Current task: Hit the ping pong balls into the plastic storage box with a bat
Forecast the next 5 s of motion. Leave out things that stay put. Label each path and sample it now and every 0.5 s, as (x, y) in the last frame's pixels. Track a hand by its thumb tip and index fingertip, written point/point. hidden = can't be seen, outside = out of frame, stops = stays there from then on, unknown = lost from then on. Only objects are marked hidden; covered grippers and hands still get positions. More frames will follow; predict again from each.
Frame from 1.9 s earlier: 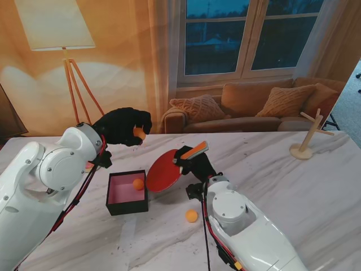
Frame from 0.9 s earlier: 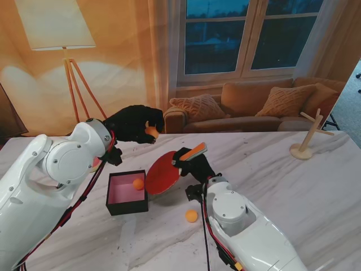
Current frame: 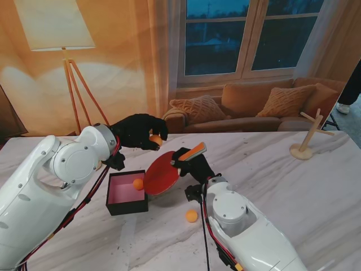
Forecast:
orange ping pong ball: (156, 141) (118, 190) (118, 190) (118, 191) (118, 191) hidden hidden hidden hidden hidden hidden
red ping pong bat: (169, 168) (169, 169) (187, 166) (213, 163) (227, 164) (238, 165) stops
left robot hand: (158, 148)/(165, 139) (162, 148)/(166, 139) (165, 154)/(168, 145) (174, 168)/(179, 159) (184, 186)/(190, 175) (192, 208)/(201, 197) (192, 216)/(206, 203) (195, 220)/(208, 206) (193, 220)/(201, 212) (191, 220)/(198, 215) (190, 221)/(196, 218)
right robot hand: (171, 163)/(173, 156) (171, 164)/(173, 158) (188, 161)/(190, 154) (213, 160)/(215, 153) (227, 160)/(229, 153) (238, 162)/(239, 155) stops

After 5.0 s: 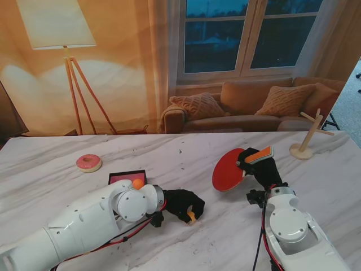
orange ping pong ball: (191, 217) (190, 216) (186, 208) (178, 194) (169, 178) (159, 163) (152, 151) (150, 142) (150, 136) (141, 153) (128, 185)
red ping pong bat: (236, 167) (235, 166) (231, 166) (223, 165) (210, 165) (197, 167) (184, 169) (174, 166) (172, 170) stops
left robot hand: (190, 221)/(196, 218) (189, 222)/(196, 218) (186, 214)/(192, 209) (178, 200)/(185, 195) (169, 185)/(176, 179) (160, 171)/(167, 164) (153, 159)/(160, 151) (151, 150)/(158, 143) (151, 144)/(157, 137) (152, 144)/(159, 136) (156, 147)/(162, 138)
right robot hand: (237, 163)/(239, 156) (236, 163)/(238, 156) (232, 162)/(234, 155) (224, 161)/(226, 155) (212, 160)/(214, 154) (199, 162)/(200, 156) (186, 164)/(188, 158) (177, 161)/(179, 154) (175, 164)/(177, 158) stops

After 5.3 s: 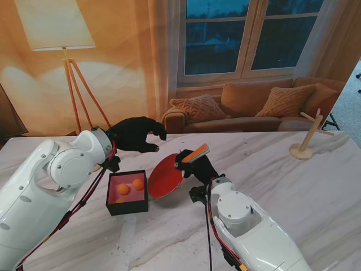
red ping pong bat: (173, 170) (192, 167) (210, 167) (223, 172) (230, 177) (234, 177) (236, 177) (238, 180) (240, 183) (241, 187) (241, 188)
left robot hand: (157, 149)/(164, 139) (158, 153)/(162, 140) (158, 155)/(159, 140) (157, 157)/(155, 143) (156, 161)/(152, 147) (156, 161)/(152, 148) (156, 161)/(152, 148) (154, 161)/(151, 149) stops
right robot hand: (175, 165)/(177, 158) (193, 162)/(194, 156) (210, 162)/(211, 156) (223, 167)/(224, 161) (232, 173)/(228, 163) (241, 173)/(240, 153) (247, 168)/(250, 150) (254, 168)/(257, 157) (261, 169)/(264, 164) (265, 171)/(269, 170) (264, 171)/(269, 167)

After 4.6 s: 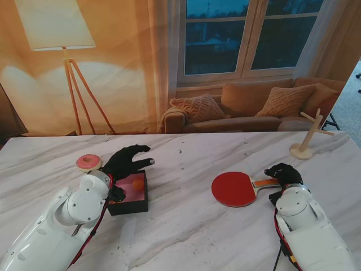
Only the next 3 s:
left robot hand: (153, 161)/(149, 149) (153, 162)/(149, 150) (157, 164)/(154, 148) (163, 165)/(160, 145) (166, 170)/(165, 149) (167, 173)/(167, 152) (166, 173)/(166, 151)
right robot hand: (265, 171)/(270, 171) (264, 171)/(268, 165) (251, 166)/(254, 153) (226, 171)/(225, 151) (216, 175)/(214, 151) (213, 177)/(209, 150) (212, 178)/(208, 150)

